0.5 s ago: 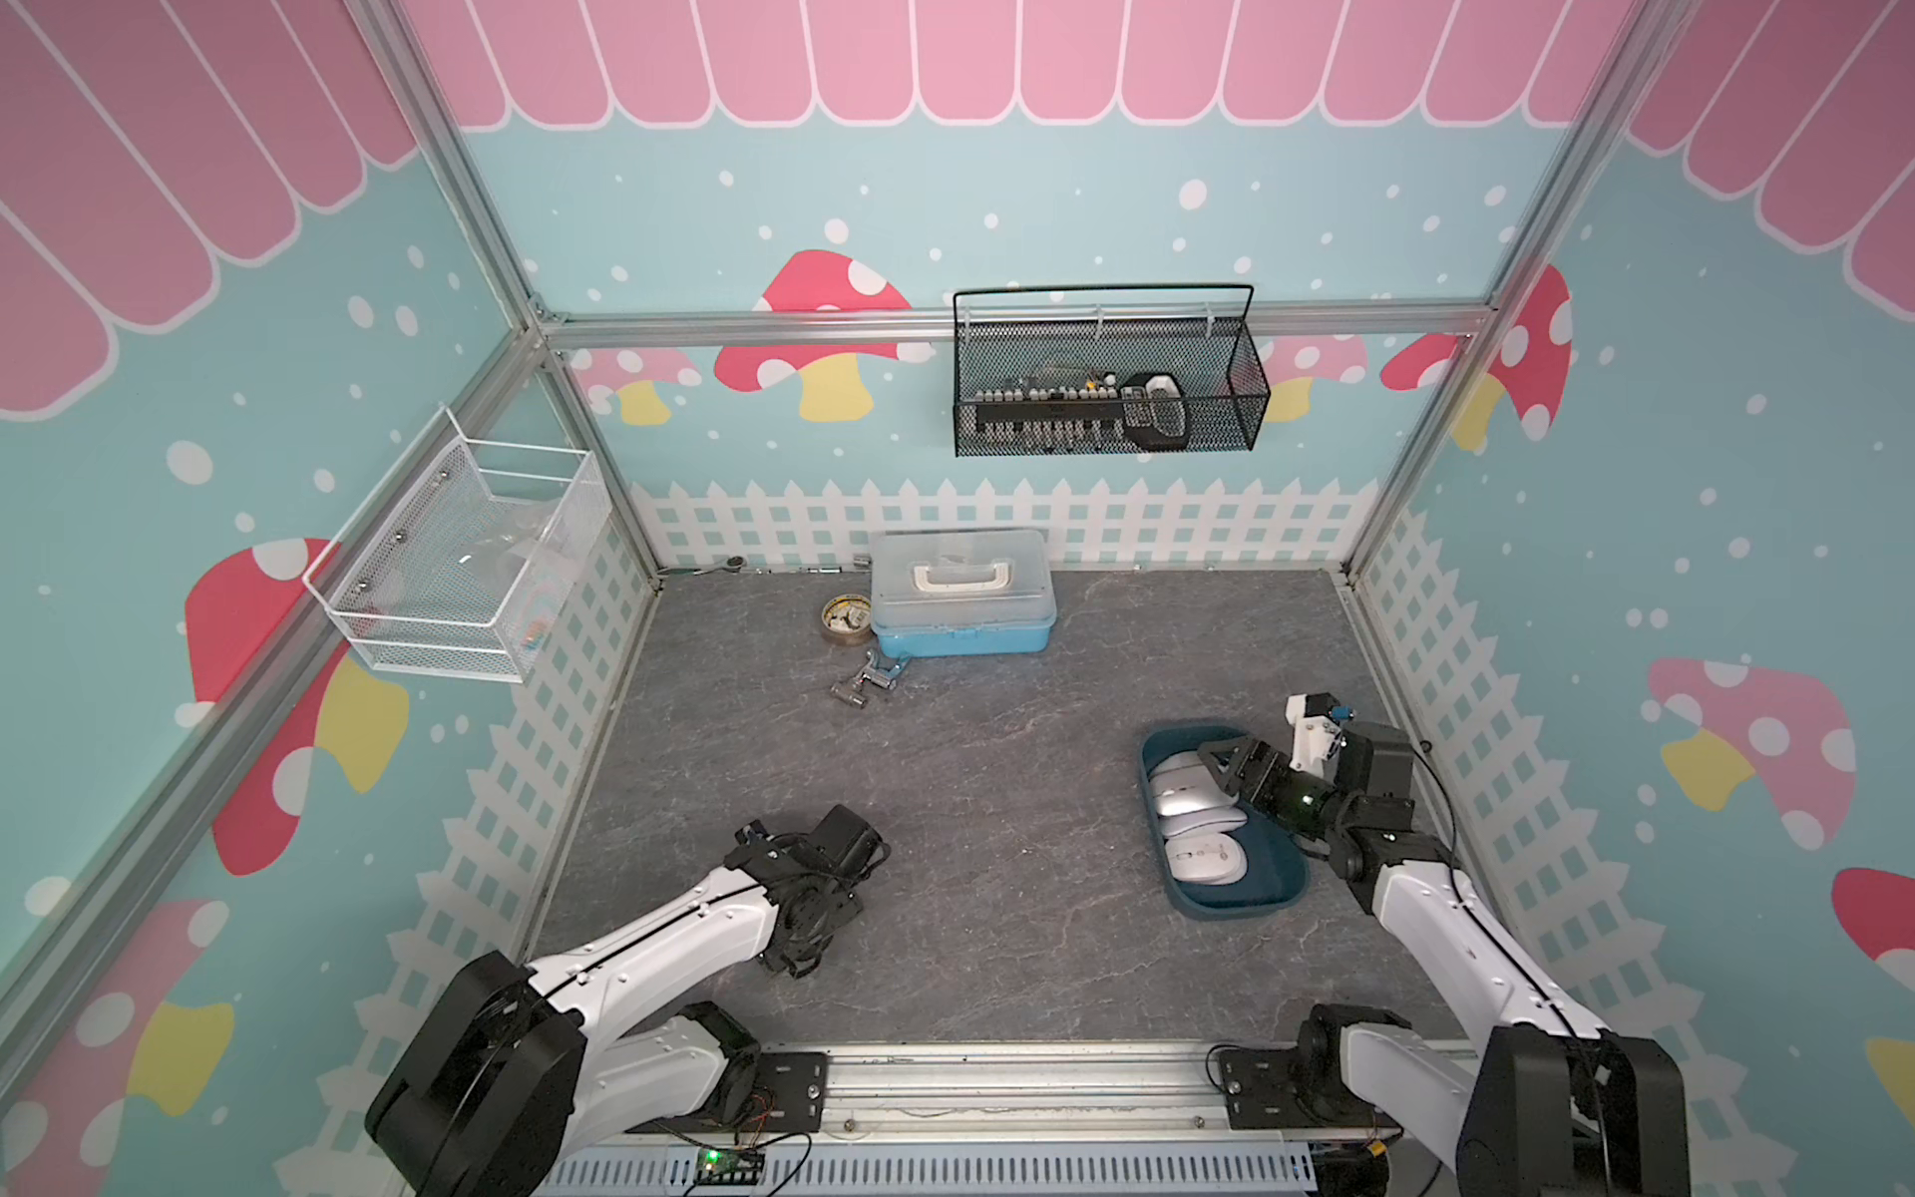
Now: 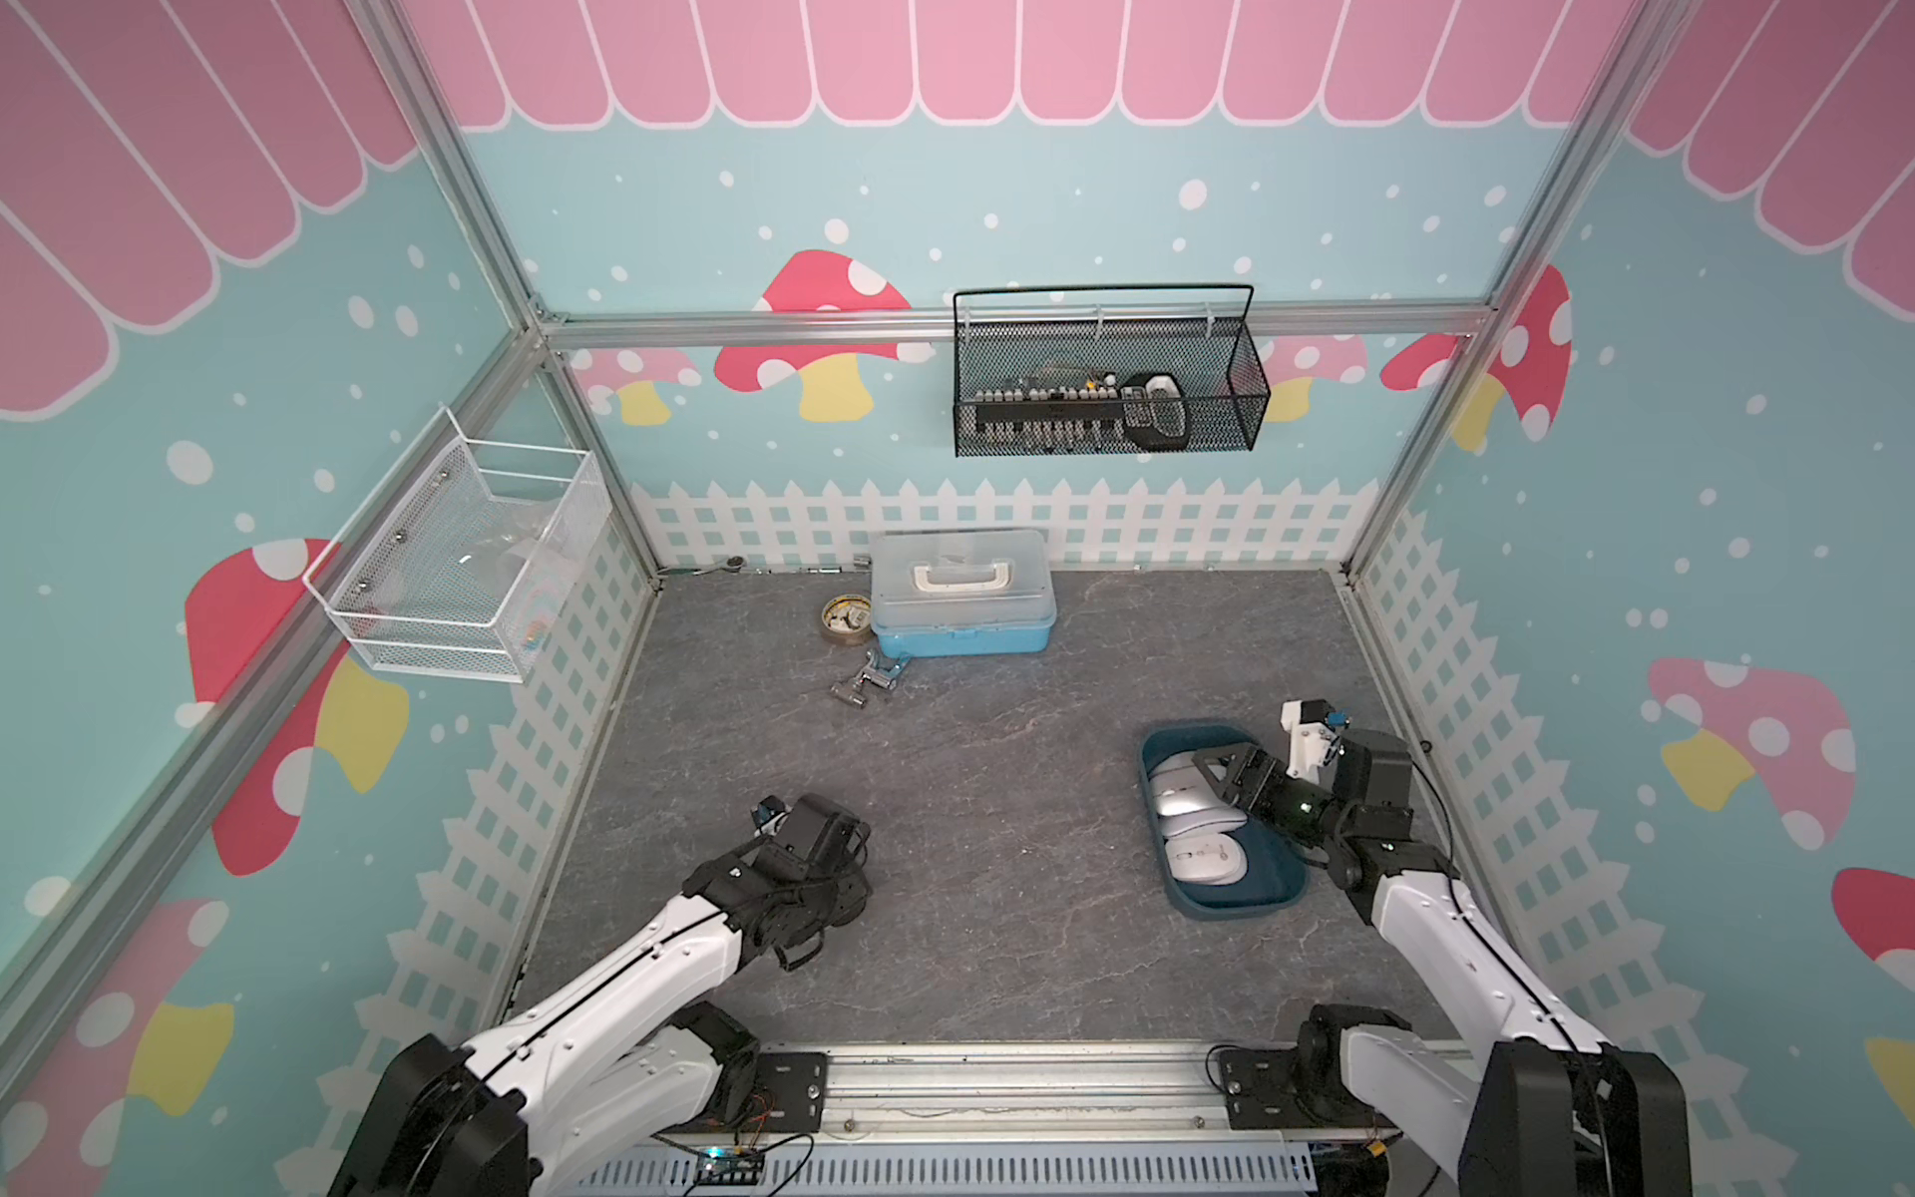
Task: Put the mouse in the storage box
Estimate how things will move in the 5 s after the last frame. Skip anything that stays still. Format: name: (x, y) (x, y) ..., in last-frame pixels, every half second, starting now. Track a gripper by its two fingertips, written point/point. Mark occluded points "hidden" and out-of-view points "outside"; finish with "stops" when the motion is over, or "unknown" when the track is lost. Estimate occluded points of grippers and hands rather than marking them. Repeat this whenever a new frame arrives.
black computer mouse: (838, 895) (945, 842) (1053, 789) (1057, 803) (1058, 806) (1070, 812) (1123, 830) (1177, 848) (1216, 866) (1233, 883) (1233, 883)
robot's left gripper: (823, 900)/(859, 875) (1043, 800)/(1078, 822) (1056, 797)/(1091, 824) (1036, 822)/(1070, 850) (1036, 825)/(1070, 852) (1020, 808)/(1084, 855) (918, 825)/(987, 847) (889, 832)/(958, 842) (878, 838)/(950, 840) (730, 769)/(806, 742) (710, 762)/(788, 747)
robot's right gripper: (1196, 755)/(1231, 779) (1081, 776)/(1101, 787) (1087, 763)/(1108, 779) (1080, 739)/(1100, 751) (1036, 793)/(1050, 797) (1033, 793)/(1042, 796) (1200, 728)/(1209, 737) (1211, 784)/(1224, 794) (1230, 773)/(1276, 805) (1262, 700)/(1331, 732) (1277, 739)/(1357, 762)

